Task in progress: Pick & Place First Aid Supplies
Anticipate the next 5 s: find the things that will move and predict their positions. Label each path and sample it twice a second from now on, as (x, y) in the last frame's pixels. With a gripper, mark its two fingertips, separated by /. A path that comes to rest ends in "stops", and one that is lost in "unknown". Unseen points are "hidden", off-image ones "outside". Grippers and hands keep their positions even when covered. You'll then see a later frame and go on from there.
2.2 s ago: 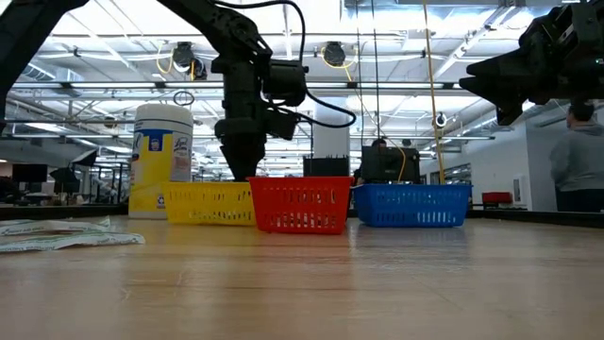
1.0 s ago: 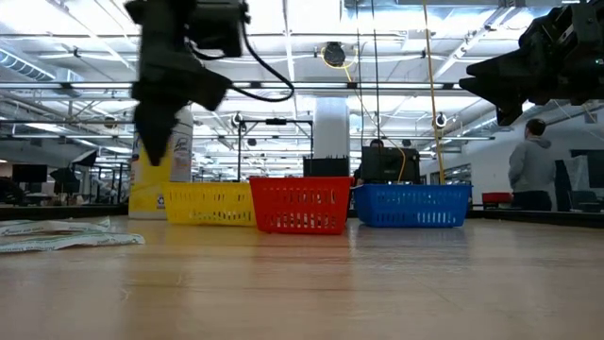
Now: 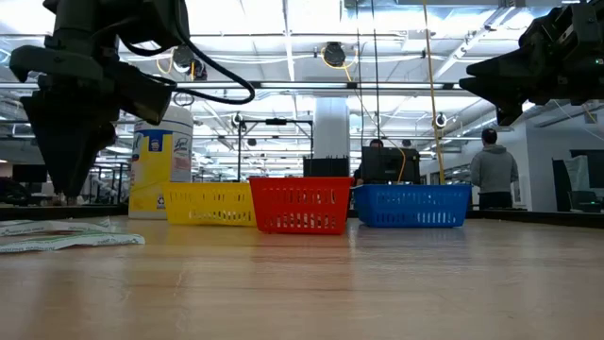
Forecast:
white and green wrapped bandage: (55, 228) (57, 223) (57, 217) (50, 186) (74, 145) (151, 145) (206, 153) (214, 175) (213, 202) hidden hidden
robot's left gripper: (72, 196)/(63, 189) (69, 234)/(56, 238) (72, 236)/(71, 236) (50, 203)/(50, 203) (70, 152)/(70, 152) (156, 157)/(156, 157) (214, 163)/(214, 163) (225, 185)/(225, 185) (222, 198)/(221, 197) (234, 182)/(232, 179) (231, 170)/(245, 164)

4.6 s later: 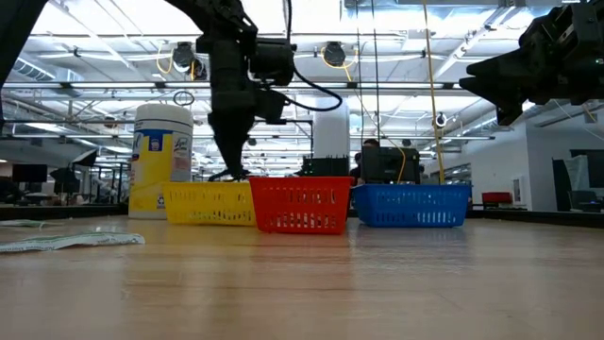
white and green wrapped bandage: (68, 242) (68, 242) (68, 242) (68, 242) (68, 242) (68, 242) (62, 223) (57, 205) (75, 110) (127, 127) (159, 154)
robot's left gripper: (236, 177)/(237, 174) (230, 169)/(245, 163) (207, 166)/(222, 159) (154, 158)/(167, 148) (96, 149)/(105, 136) (88, 220)/(94, 219) (86, 248)/(83, 251) (74, 213)/(74, 213) (91, 118)/(91, 117) (138, 134)/(137, 133) (191, 160)/(191, 160)

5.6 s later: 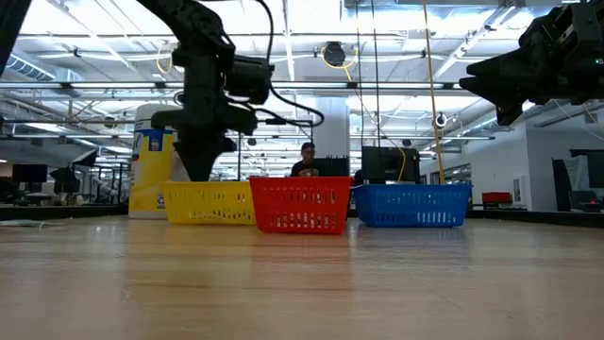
white and green wrapped bandage: (196, 186) (200, 200) (202, 208) hidden hidden hidden hidden hidden hidden hidden hidden
robot's left gripper: (202, 193)/(201, 193) (214, 200)/(210, 200) (228, 191)/(219, 192) (213, 170)/(233, 167) (182, 159)/(206, 154) (133, 140)/(158, 132) (30, 115)/(58, 100) outside outside outside (28, 213)/(27, 212)

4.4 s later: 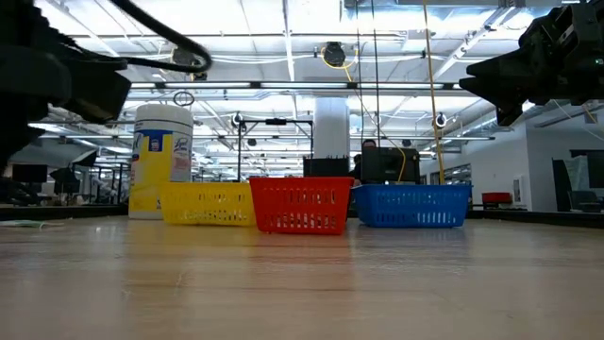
white and green wrapped bandage: hidden hidden (72, 176) (181, 145) (204, 165) hidden hidden hidden hidden hidden hidden
robot's left gripper: outside (24, 213)/(23, 213) (110, 169)/(109, 169) (203, 146)/(203, 146) (222, 168)/(222, 168) (247, 186)/(245, 186) (253, 181)/(239, 179) (247, 158)/(236, 153) (187, 139)/(154, 125) outside outside

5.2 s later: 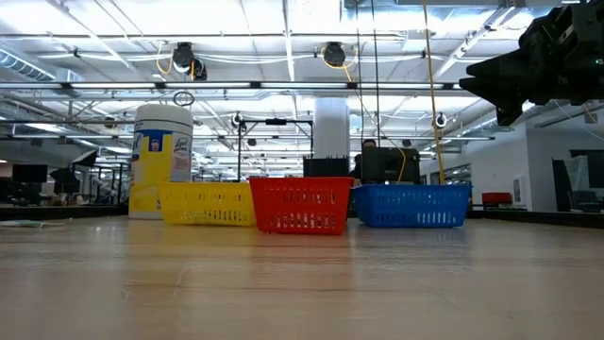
robot's left gripper: outside outside outside outside outside outside (132, 169)/(132, 169) (196, 168)/(196, 168) (224, 195)/(224, 195) (227, 195)/(222, 195) (226, 176)/(234, 172)

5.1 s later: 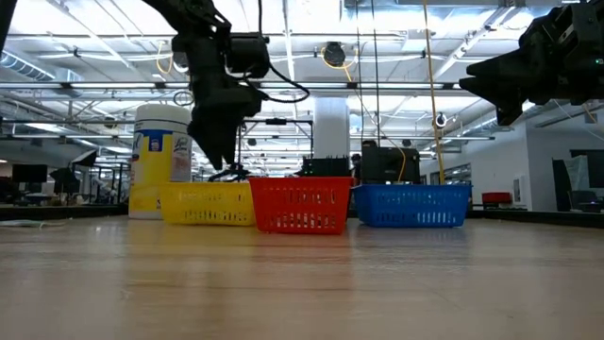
robot's left gripper: (224, 171)/(236, 166) (193, 161)/(215, 154) (90, 177)/(118, 168) outside/(1, 181) outside outside outside outside outside (40, 102)/(39, 102) (149, 142)/(149, 142)

